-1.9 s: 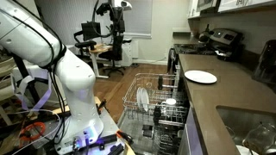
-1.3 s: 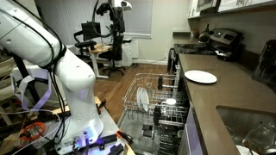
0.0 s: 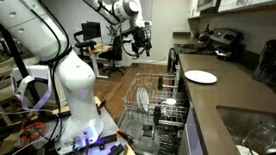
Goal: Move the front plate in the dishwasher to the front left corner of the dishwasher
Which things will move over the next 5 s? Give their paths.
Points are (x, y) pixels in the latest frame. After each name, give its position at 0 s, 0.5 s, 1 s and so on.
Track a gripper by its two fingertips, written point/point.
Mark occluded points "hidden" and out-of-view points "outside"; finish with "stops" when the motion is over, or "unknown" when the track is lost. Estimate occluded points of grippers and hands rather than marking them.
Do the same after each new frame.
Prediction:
gripper: (148, 57)/(139, 58) (156, 68)/(145, 66) (154, 71)/(144, 69) (152, 79)/(142, 77) (152, 86)/(141, 84) (152, 90)/(142, 88) (150, 94)/(144, 92) (147, 92)/(145, 92) (146, 92)/(145, 91) stops

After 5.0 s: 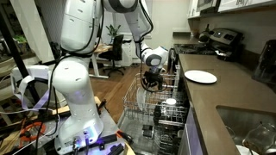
gripper: (146, 90)/(146, 89) (147, 87)/(147, 87) (148, 87)/(144, 86) (149, 88)/(140, 84) (147, 91)/(140, 88) (147, 92)/(142, 90) (148, 93)/(141, 91) (146, 93)/(143, 92) (145, 92)/(144, 92) (146, 91)/(145, 91) (144, 89)/(143, 89)

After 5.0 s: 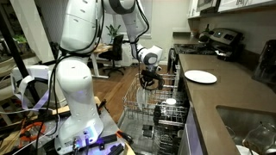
white plate: (144, 95) (149, 93) (153, 92) (158, 89) (162, 83) (165, 82) (166, 83) (167, 84) (168, 85) (169, 86) (170, 87)
gripper: (144, 89)/(143, 89) (144, 86)/(143, 86) (148, 84)/(147, 83) (156, 81)/(155, 81) (160, 75)/(159, 75) (163, 74)/(162, 74) (165, 74)/(164, 74) (166, 76)/(165, 76) stops

